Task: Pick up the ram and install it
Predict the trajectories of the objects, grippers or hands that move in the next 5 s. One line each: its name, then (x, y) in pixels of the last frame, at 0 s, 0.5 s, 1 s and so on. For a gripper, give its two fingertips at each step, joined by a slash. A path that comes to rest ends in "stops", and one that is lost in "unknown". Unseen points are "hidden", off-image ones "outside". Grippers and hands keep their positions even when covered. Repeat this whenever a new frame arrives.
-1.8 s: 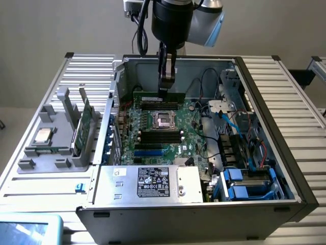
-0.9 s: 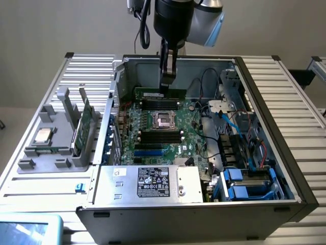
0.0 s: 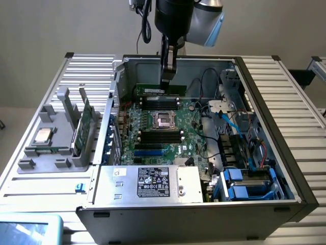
green RAM stick: (161, 90) (161, 90) (161, 90) (161, 90) (161, 90) (161, 91) (161, 93) (161, 96) (161, 99) (161, 102) (161, 105)
black robot gripper: (164, 90)/(164, 88) (164, 90)/(164, 88) (164, 90)/(164, 88) (164, 90)/(164, 88) (164, 90)/(164, 88) (164, 91)/(164, 89) (164, 93)/(164, 91) (164, 96)/(164, 94) (164, 99)/(164, 97) (164, 102)/(164, 100) (164, 105)/(164, 103)

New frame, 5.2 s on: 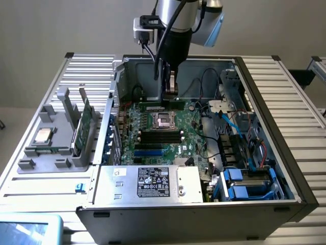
green RAM stick: (161, 107) (162, 109) (162, 112) (162, 114) (162, 116) (162, 118) (162, 120) (161, 121) (161, 123) (161, 125) (161, 128)
black robot gripper: (165, 107)/(164, 105) (165, 109)/(164, 107) (165, 112)/(164, 110) (165, 114)/(164, 112) (164, 116)/(164, 114) (164, 118)/(164, 116) (164, 120)/(164, 118) (164, 121)/(164, 119) (164, 123)/(164, 121) (164, 125)/(164, 123) (164, 128)/(164, 126)

